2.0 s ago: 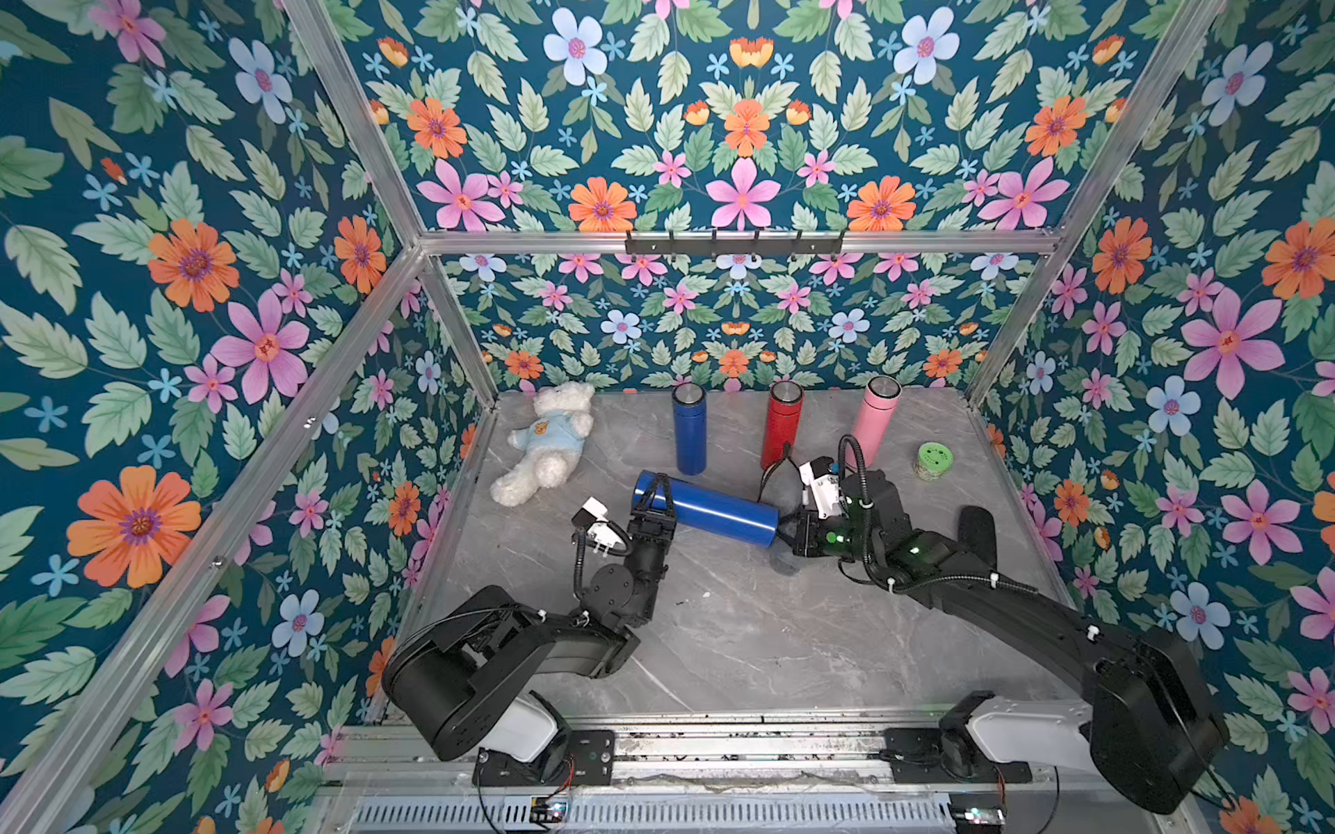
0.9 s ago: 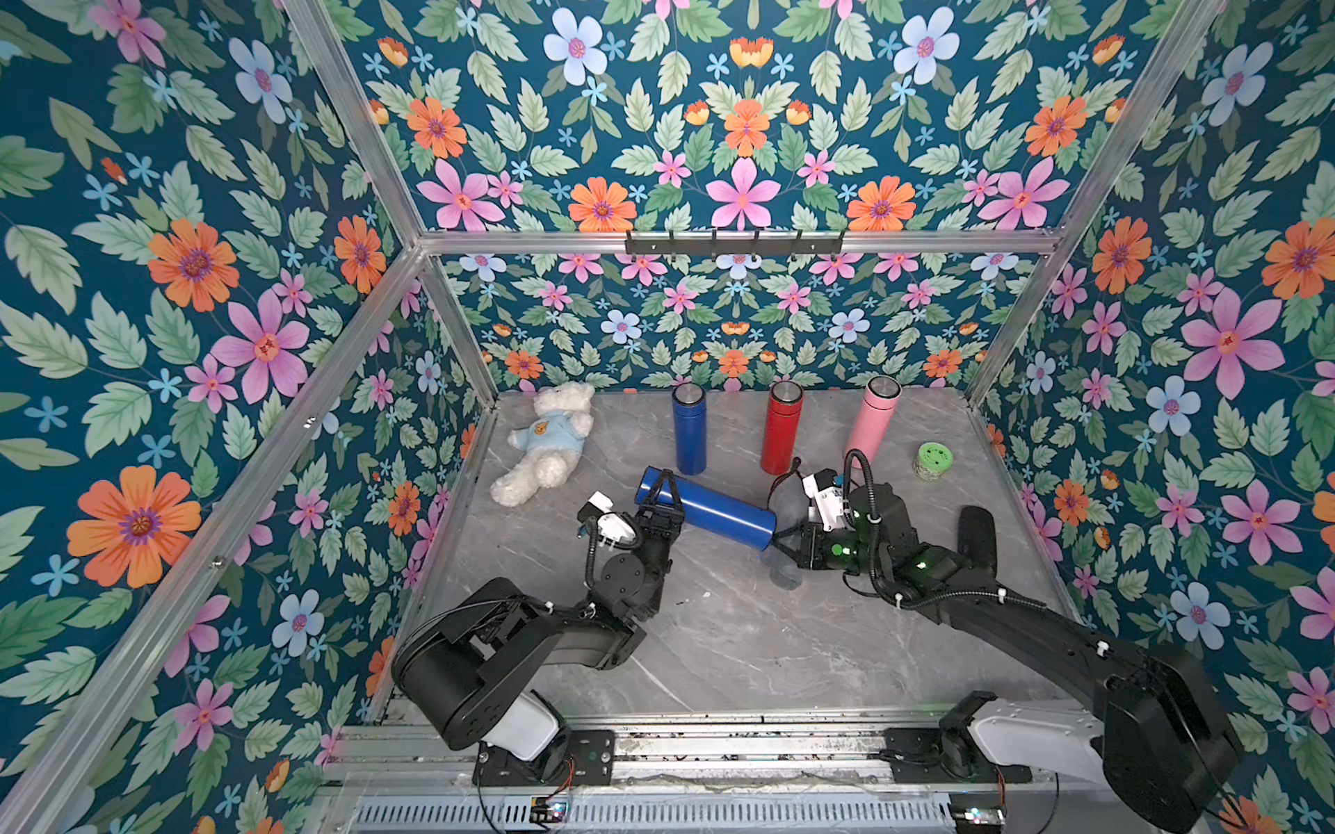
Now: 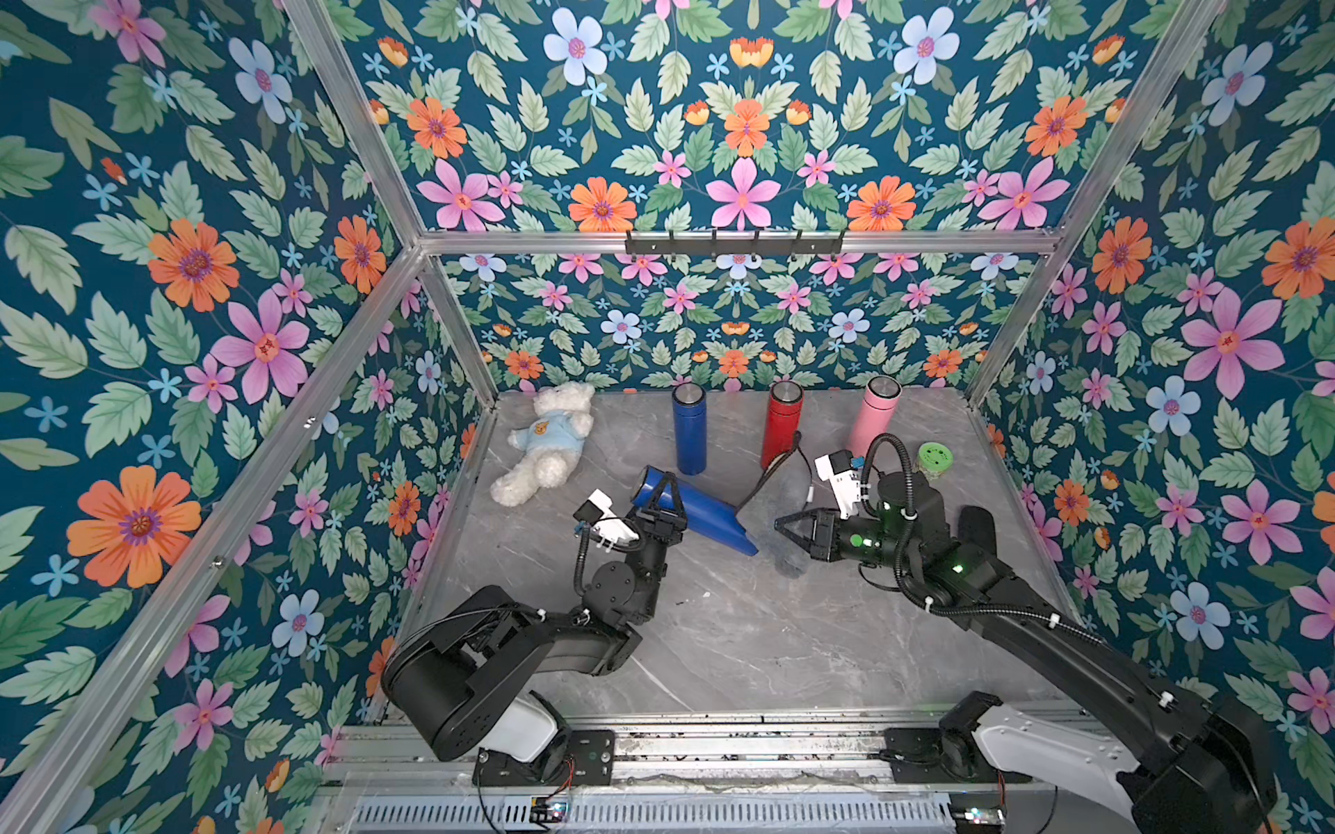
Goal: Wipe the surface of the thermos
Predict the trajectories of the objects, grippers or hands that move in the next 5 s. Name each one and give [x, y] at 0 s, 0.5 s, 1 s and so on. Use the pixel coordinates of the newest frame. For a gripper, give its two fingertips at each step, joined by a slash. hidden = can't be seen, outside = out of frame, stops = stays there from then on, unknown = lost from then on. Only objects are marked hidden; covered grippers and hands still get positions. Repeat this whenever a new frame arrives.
blue thermos: [701, 513] [663, 467] [634, 452] [634, 443] [634, 434] stops
grey cloth: [774, 519] [774, 548] [751, 563] [747, 563] [743, 563] [743, 560] [745, 559] [750, 559] [758, 558] stops
robot's left gripper: [651, 483]/[667, 473] [624, 435]/[661, 432] [604, 420]/[639, 419] [608, 398]/[641, 400] [611, 404]/[643, 407] [604, 402]/[650, 407] [598, 399]/[648, 404] [616, 352]/[670, 362] [678, 348]/[725, 361] [678, 377]/[722, 388] [681, 388]/[719, 397]
robot's right gripper: [776, 523]/[779, 523] [772, 565]/[775, 565] [753, 580]/[756, 579] [748, 578]/[751, 578] [743, 578]/[747, 578] [743, 577]/[747, 577] [744, 576]/[748, 575] [752, 576]/[755, 575] stops

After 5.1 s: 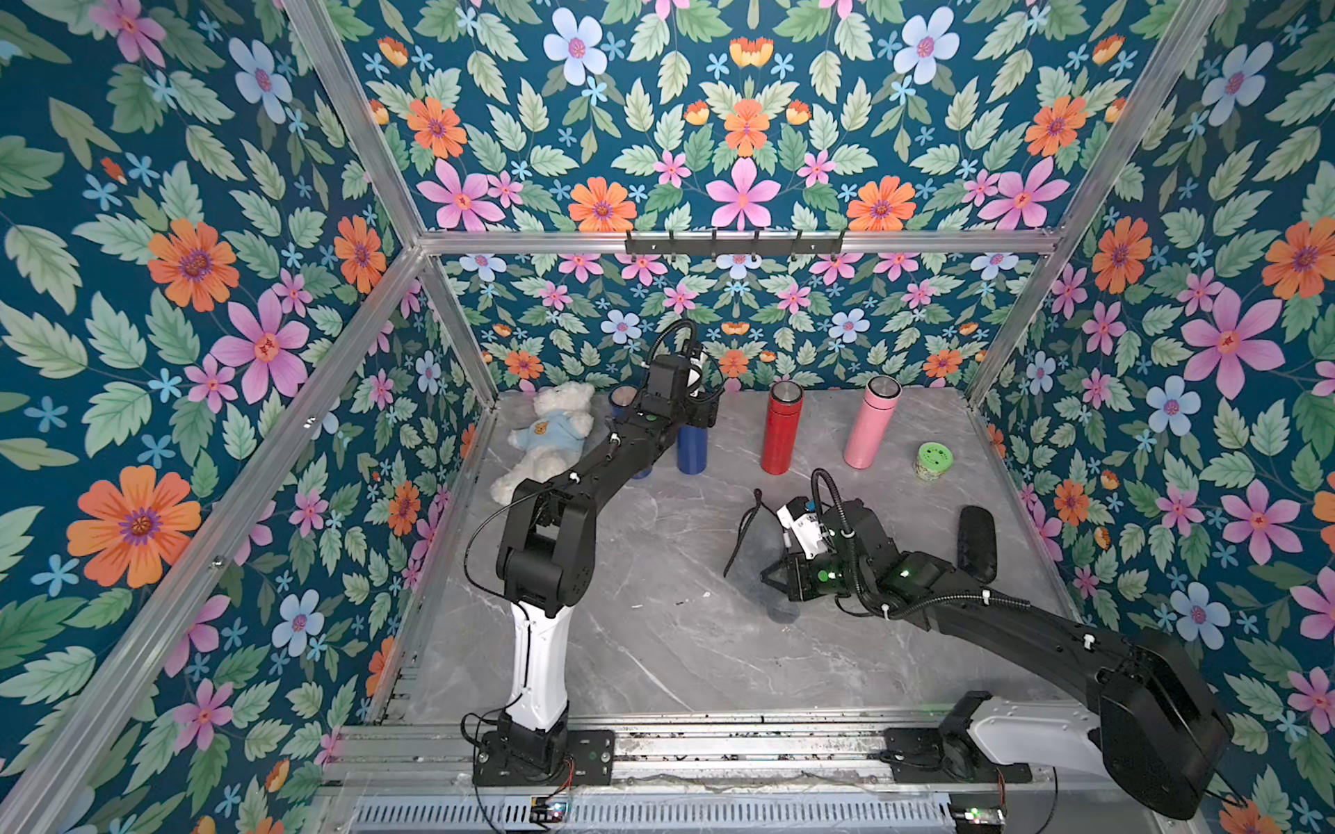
blue thermos: [690, 427] [696, 450] [710, 489] [716, 517] [711, 529] stops
grey cloth: [761, 557] [763, 546] [763, 515] [756, 500] [740, 525] [734, 547] [732, 533] [731, 519] [735, 525] [741, 540] [748, 550]
robot's left gripper: [684, 387]/[716, 395] [692, 406]/[720, 415] [721, 467]/[741, 490] [736, 487]/[748, 517] [733, 501]/[743, 533] [731, 512]/[741, 545] [720, 514]/[739, 546] [699, 501]/[728, 523] [694, 481]/[727, 494] [701, 477]/[733, 487] [706, 475]/[738, 485]
robot's right gripper: [761, 577]/[765, 576] [770, 555]/[773, 555] [778, 498]/[780, 497] [751, 504]/[753, 503] [730, 549]/[731, 549] [726, 534]/[728, 534] [716, 534]/[718, 534] [718, 524]/[720, 524] [723, 556]/[726, 556] [728, 531]/[730, 530] [734, 573]/[736, 572]

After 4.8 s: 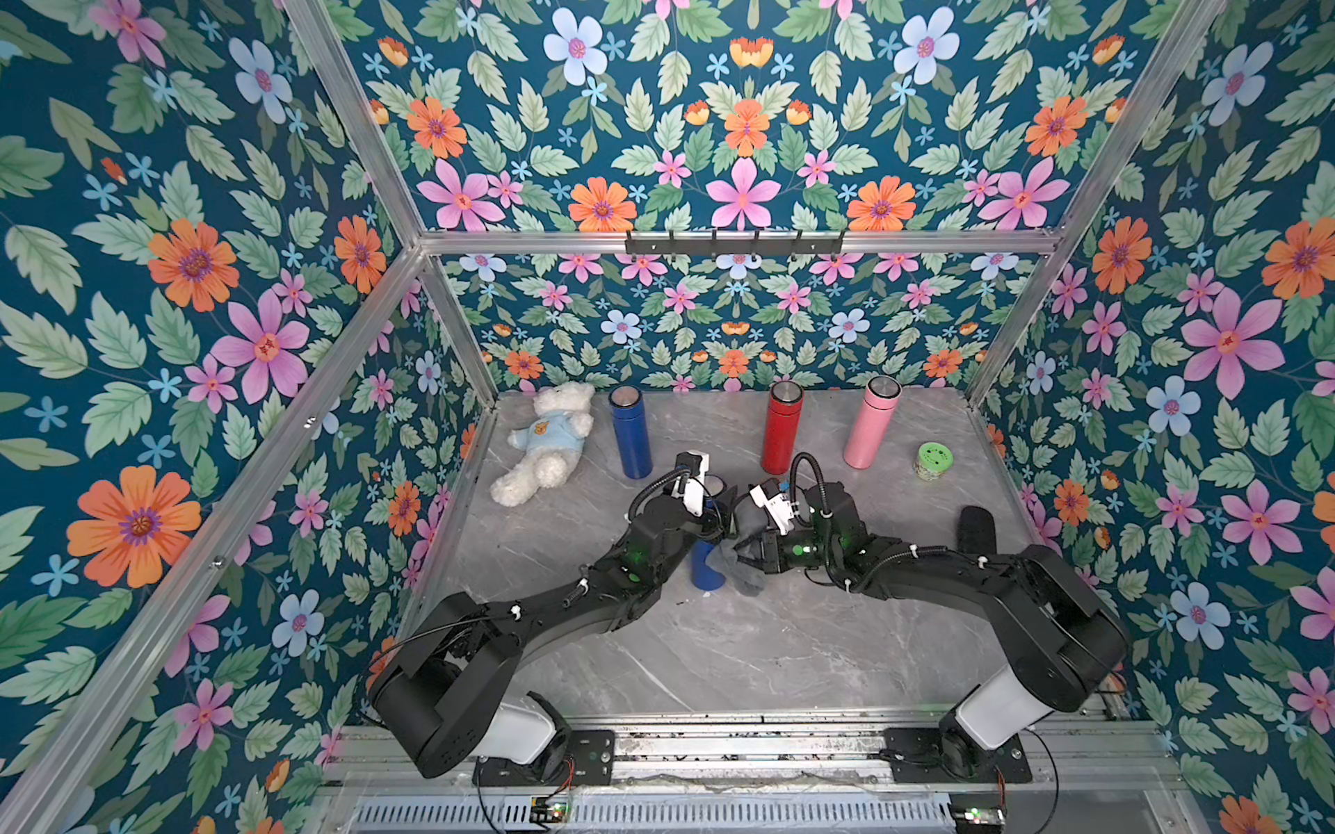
blue thermos: [709, 534] [719, 530] [725, 534] [726, 540] [742, 532] [726, 540] [715, 532] [711, 528] [715, 525] hidden [739, 523]
grey cloth: [743, 544] [755, 558] [767, 563] [736, 557] [721, 563] [716, 550] [701, 557] [705, 542] [672, 571] [688, 530] [684, 564]
robot's left gripper: [703, 477]/[735, 487] [713, 462]/[745, 471] [735, 465]/[766, 473] [738, 475]/[769, 483] [743, 470]/[774, 478] [731, 489]/[762, 499] [723, 485]/[753, 496] [720, 485]/[751, 497] [722, 480]/[752, 493] [734, 478]/[763, 490] [740, 480]/[769, 492]
robot's right gripper: [729, 552]/[731, 552] [746, 566]/[749, 564] [772, 575]/[775, 570] [740, 551]/[743, 545] [737, 557]/[739, 551] [738, 548]/[741, 542] [729, 549]/[731, 544] [730, 533]/[731, 528] [708, 561]/[710, 556] [709, 514]/[710, 509] [719, 557]/[719, 552]

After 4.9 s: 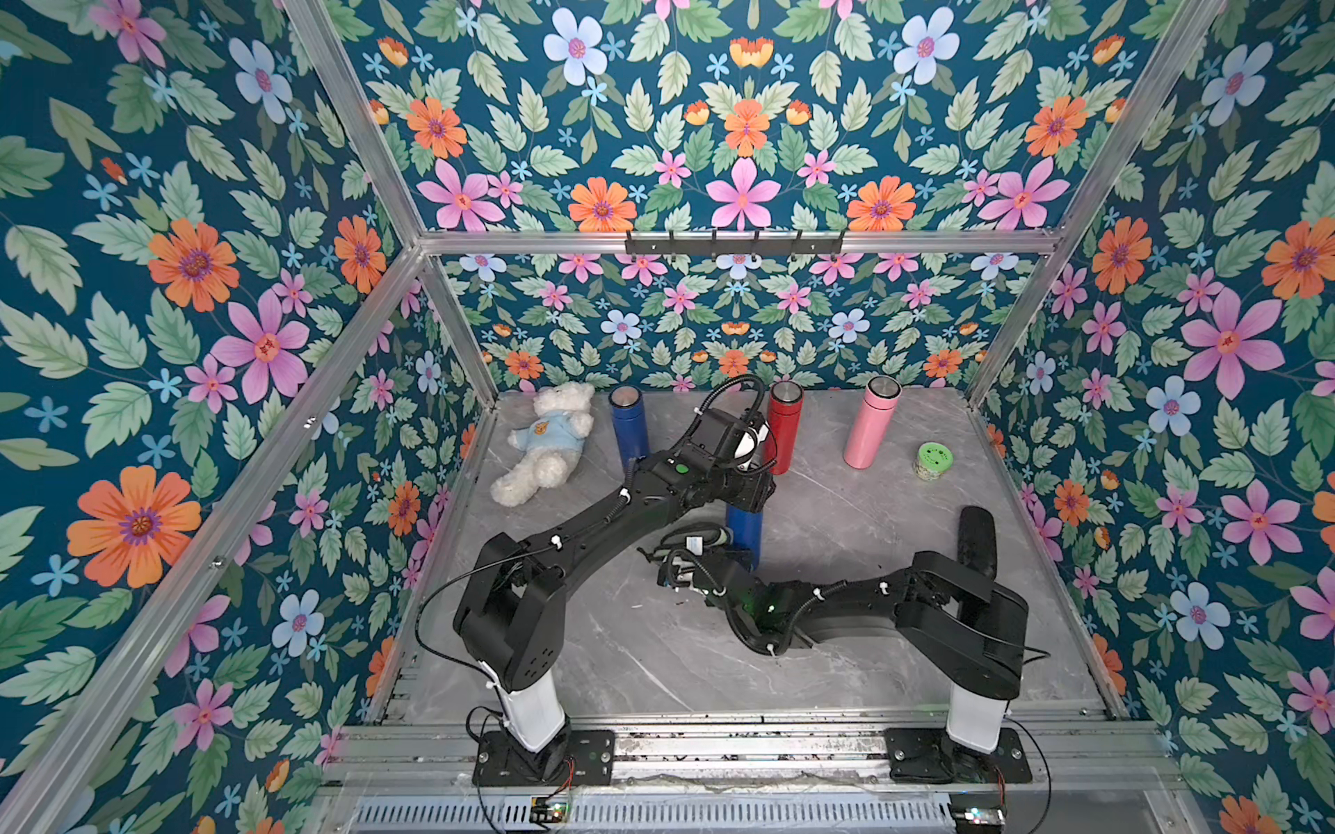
blue thermos: [743, 521] [726, 530] [726, 542] [732, 550] [742, 556] [747, 565] stops
grey cloth: [678, 563] [709, 569] [770, 548] [782, 527] [782, 554] [772, 526] [768, 533] [751, 535] [731, 522] [730, 530] [740, 535]
robot's left gripper: [741, 479]/[770, 492] [725, 487]/[754, 499] [737, 501]/[759, 527] [761, 520]/[772, 557] [766, 515]/[776, 552] [768, 527]/[772, 565] [771, 538]/[770, 578] [770, 537]/[770, 576] [770, 541]/[770, 581] [766, 535]/[768, 576] [761, 529]/[765, 567]
robot's right gripper: [716, 548]/[717, 544] [750, 569]/[752, 564] [820, 555]/[825, 552] [788, 512]/[792, 511] [766, 537]/[770, 536] [759, 545]/[763, 544] [753, 553]/[755, 553] [739, 538]/[741, 538] [730, 563]/[731, 563] [732, 535]/[733, 535] [736, 562]/[738, 561]

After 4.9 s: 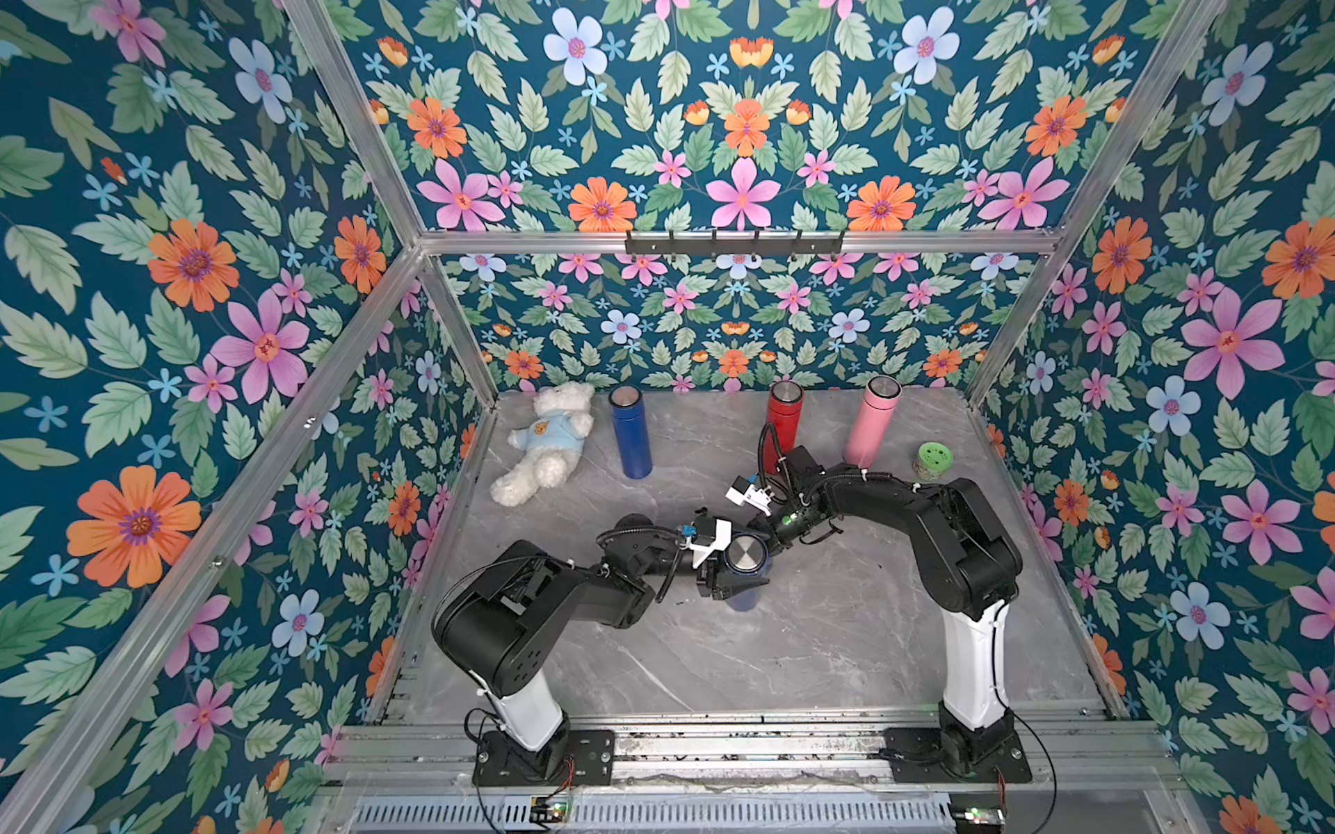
blue thermos: [743, 571] [737, 562] [735, 557] [736, 556] [736, 555] [736, 555] [737, 555] [739, 554] [739, 547] [734, 531] [721, 505]
grey cloth: [734, 538] [762, 524] [777, 514] [769, 509] [745, 494] [731, 488] [733, 490] [732, 482] [758, 492] [801, 519] [805, 534]
robot's left gripper: [764, 534]/[766, 573] [750, 511]/[763, 544] [749, 513]/[765, 545] [747, 512]/[764, 543] [752, 510]/[769, 541] [753, 512]/[770, 544] [752, 510]/[769, 541] [757, 511]/[772, 543] [752, 507]/[770, 537] [710, 484]/[727, 484] [657, 457]/[668, 449]
robot's right gripper: [731, 561]/[733, 561] [774, 539]/[777, 538] [776, 536]/[780, 534] [764, 531]/[768, 529] [735, 518]/[739, 515] [729, 514]/[733, 511] [715, 509]/[719, 507] [739, 518]/[743, 516] [763, 494]/[768, 493] [812, 516]/[816, 515] [800, 549]/[804, 548]

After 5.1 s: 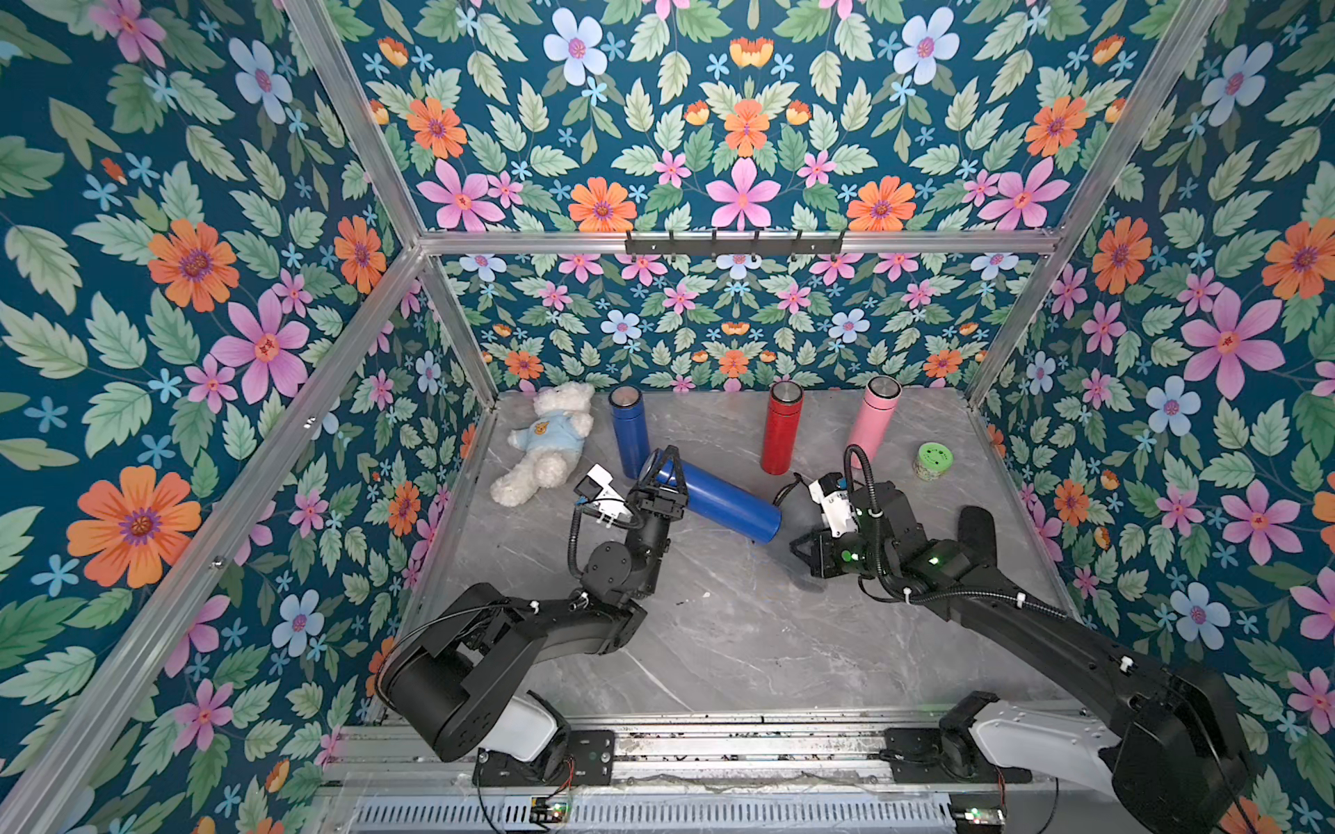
blue thermos: [718, 498] [713, 494] [707, 503] [702, 506] [703, 496] [700, 492] [696, 492] [698, 492] [694, 490] [708, 452] [709, 427]
grey cloth: [801, 536] [784, 525] [787, 525] [790, 528] [779, 521] [773, 516] [769, 516] [766, 519] [767, 512] [804, 546] [811, 546]
robot's left gripper: [657, 455]/[669, 447] [654, 455]/[668, 446] [668, 461]/[685, 453] [640, 466]/[656, 458] [642, 459]/[653, 448] [638, 459]/[649, 447] [637, 465]/[645, 453] [636, 456]/[649, 446] [640, 447]/[659, 441] [678, 399]/[713, 402] [685, 369]/[717, 374]
robot's right gripper: [791, 547]/[795, 546] [765, 530]/[769, 530] [766, 522]/[769, 521] [785, 537]/[788, 536] [763, 524]/[767, 524] [754, 520]/[757, 520] [763, 517]/[766, 517] [745, 523]/[748, 523] [764, 518]/[766, 518] [810, 560]/[812, 558] [811, 559]/[815, 558]

